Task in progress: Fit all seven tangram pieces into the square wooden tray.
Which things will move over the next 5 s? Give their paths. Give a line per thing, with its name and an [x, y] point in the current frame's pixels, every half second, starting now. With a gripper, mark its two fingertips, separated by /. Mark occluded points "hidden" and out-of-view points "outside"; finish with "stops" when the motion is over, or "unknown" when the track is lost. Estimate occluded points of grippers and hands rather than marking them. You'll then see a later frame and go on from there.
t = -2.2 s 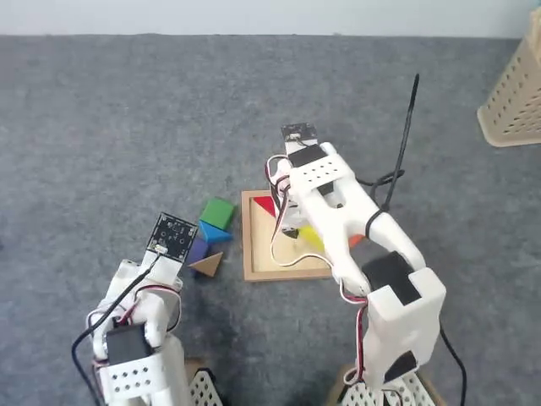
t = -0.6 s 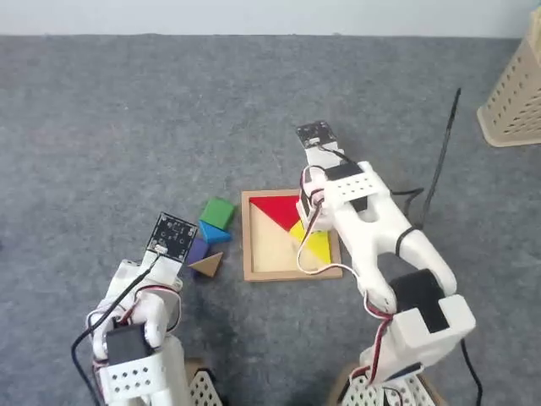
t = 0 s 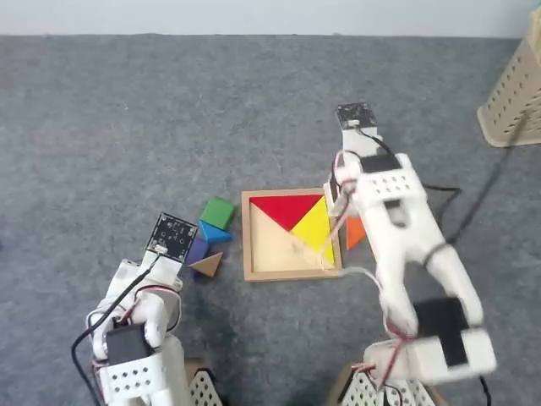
orange parallelogram: [355, 223] [355, 223] [355, 223] [355, 223] [356, 223] [354, 222] hidden [263, 229] [278, 243] [293, 250] [301, 253]
right gripper: [345, 213]/[363, 209] [346, 217]/[366, 213] [347, 222]/[370, 217] [347, 223]/[368, 218] [347, 224]/[366, 219] [345, 223]/[363, 218] [285, 230]/[301, 220] [257, 232]/[274, 222] [276, 255]/[286, 238] [290, 260]/[297, 242] [294, 262]/[300, 244]

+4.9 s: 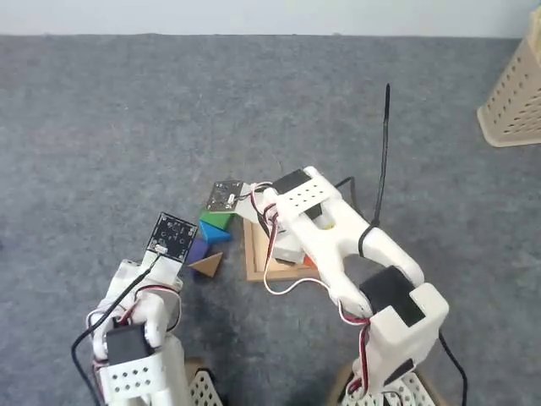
orange parallelogram: [301, 253] hidden [300, 241] [301, 244] [306, 247] [311, 250] stops
right gripper: [293, 263]/[299, 244] [296, 258]/[304, 241] [296, 253]/[309, 237] [298, 254]/[314, 239] [314, 255]/[330, 241] [337, 260]/[353, 248] [355, 284]/[372, 274] [369, 280]/[390, 276] [370, 280]/[391, 276] [370, 280]/[392, 276] [375, 278]/[397, 274]

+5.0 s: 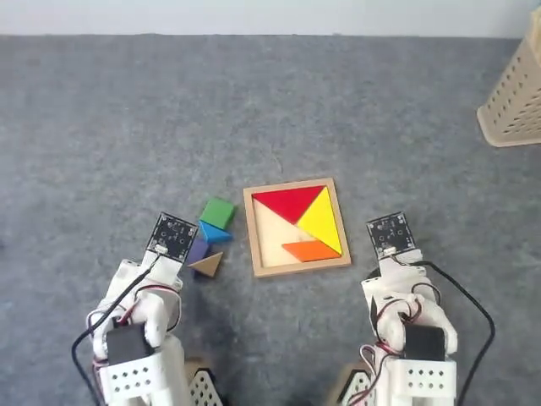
small blue triangle: [213, 233] [213, 233] [213, 233] [213, 233] [213, 233] [215, 233] hidden hidden hidden [203, 228] [201, 228]
left gripper: [152, 282]/[159, 285] [152, 282]/[159, 285] [148, 278]/[155, 280] [132, 260]/[139, 263] [181, 233]/[191, 239] [193, 251]/[212, 266] [201, 243]/[217, 256] [209, 235]/[222, 246] [217, 228]/[227, 236] [273, 229]/[280, 242] [276, 224]/[283, 238]

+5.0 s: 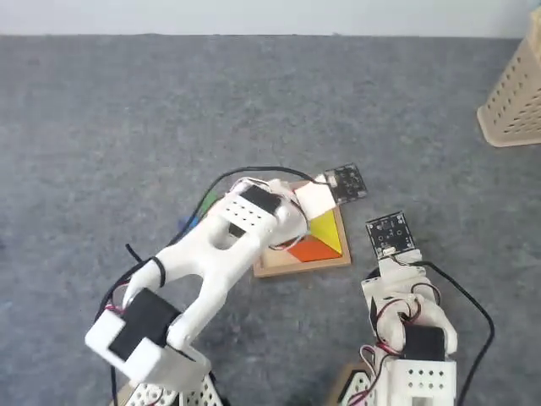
left gripper: [276, 224]/[283, 238] [273, 224]/[287, 239] [270, 225]/[285, 238] [268, 225]/[282, 237] [264, 233]/[277, 244] [262, 239]/[274, 250] [268, 228]/[282, 239] [279, 233]/[289, 246] [274, 228]/[285, 240] [273, 228]/[284, 240] [270, 227]/[281, 238]

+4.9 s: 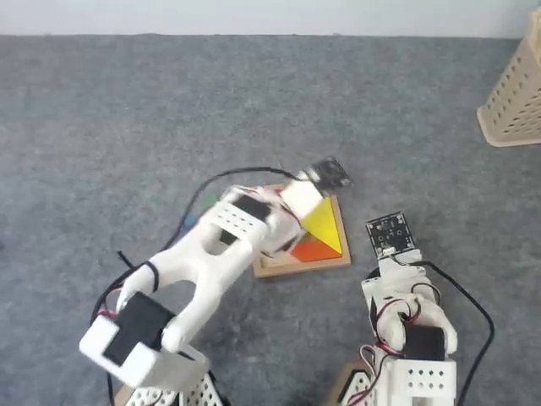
small brown triangle: [294, 234] [285, 228] [294, 234] [303, 240] stops
left gripper: [274, 230]/[285, 243] [254, 212]/[266, 221] [231, 210]/[246, 217] [209, 207]/[226, 212] [199, 200]/[227, 204] [194, 200]/[226, 207] [193, 206]/[223, 214] [202, 204]/[229, 213] [229, 210]/[256, 220] [259, 222]/[286, 234] [265, 227]/[292, 239]

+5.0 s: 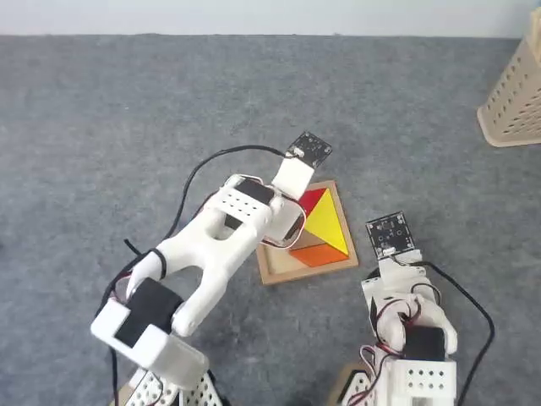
left gripper: [265, 227]/[292, 239] [260, 222]/[287, 235] [267, 223]/[293, 237] [272, 225]/[298, 240] [271, 226]/[297, 241] [267, 223]/[295, 238] [261, 217]/[290, 231] [225, 219]/[254, 229] [184, 225]/[213, 229] [190, 224]/[216, 227] [197, 223]/[220, 225]

